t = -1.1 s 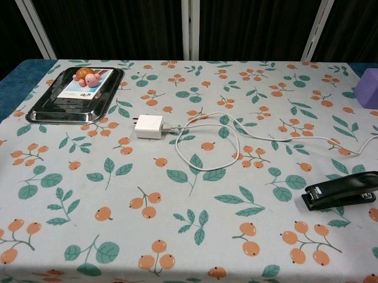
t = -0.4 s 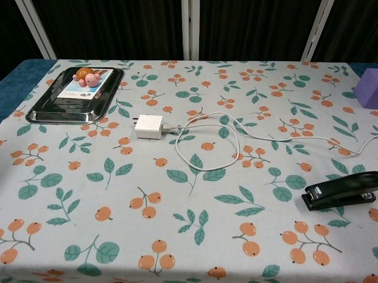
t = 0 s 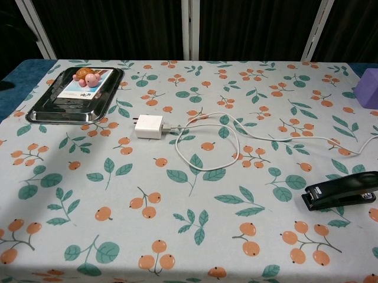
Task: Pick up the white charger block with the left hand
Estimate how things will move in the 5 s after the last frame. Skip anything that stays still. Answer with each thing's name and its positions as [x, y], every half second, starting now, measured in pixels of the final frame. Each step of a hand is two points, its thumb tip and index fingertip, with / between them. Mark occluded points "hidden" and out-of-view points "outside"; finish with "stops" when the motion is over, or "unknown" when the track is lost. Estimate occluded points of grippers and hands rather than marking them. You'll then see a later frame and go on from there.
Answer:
white charger block: [149, 127] [149, 127] [149, 127] [149, 127] [155, 126] [174, 109] [183, 100] [192, 98] [195, 99] [193, 100] [173, 107]
white USB cable: [245, 138] [245, 138] [245, 138] [245, 138] [246, 137] [252, 135] [256, 133] [258, 132] [259, 133] [259, 133] [263, 133]
left robot hand: [14, 85]/[37, 40] [131, 125]/[154, 83] [145, 137]/[158, 110] [146, 139]/[155, 116] [154, 137]/[159, 114] [174, 123]/[180, 96] [183, 114]/[188, 85] [192, 113]/[197, 83] [195, 114]/[200, 84] [193, 116]/[199, 86] [173, 122]/[178, 93]
right robot hand: outside outside outside outside outside [340, 84]/[324, 16] [249, 93]/[240, 70] [221, 103]/[217, 87] [214, 104]/[213, 93] [213, 104]/[214, 94] [240, 103]/[239, 95]

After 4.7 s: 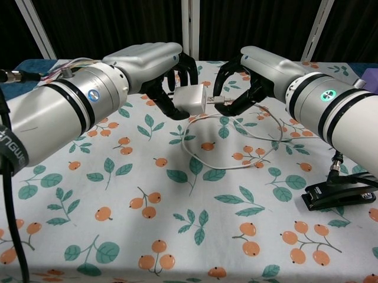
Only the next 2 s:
white charger block: [190, 100] [161, 111] [148, 128] stops
white USB cable: [259, 134] [265, 133] [272, 133] [267, 134] [263, 135]
left robot hand: [189, 116]/[194, 85] [162, 126]/[167, 98] [148, 140]/[155, 115] outside outside
right robot hand: [215, 106]/[216, 96] [256, 101]/[254, 95] [306, 103]/[297, 85] outside outside

